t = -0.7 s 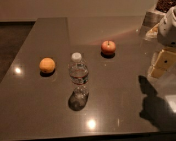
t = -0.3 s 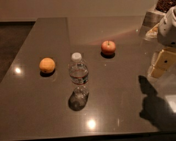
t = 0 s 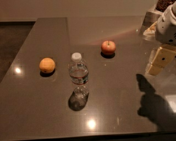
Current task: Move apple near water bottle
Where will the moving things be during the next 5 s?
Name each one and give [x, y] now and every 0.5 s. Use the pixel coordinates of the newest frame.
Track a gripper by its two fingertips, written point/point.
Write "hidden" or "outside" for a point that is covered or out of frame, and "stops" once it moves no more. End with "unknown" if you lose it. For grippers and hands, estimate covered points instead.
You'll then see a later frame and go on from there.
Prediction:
red apple: [108, 48] [108, 48] [108, 48] [108, 48] [108, 48] [108, 48] [109, 47] [107, 50] [104, 53] [101, 59] [97, 66]
robot gripper: [148, 77]/[144, 34] [136, 72]/[134, 34] [123, 65]/[126, 34] [112, 59]/[121, 34] [107, 57]/[117, 36] [104, 55]/[113, 40] [105, 53]/[110, 43] [103, 57]/[107, 44] [101, 60]/[105, 45] [100, 68]/[100, 51] [97, 75]/[94, 58]

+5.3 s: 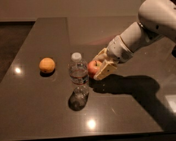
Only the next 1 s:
red apple: [97, 70] [97, 73] [98, 77]
robot gripper: [96, 79]/[93, 61] [99, 84]/[93, 62] [106, 92]/[95, 57]

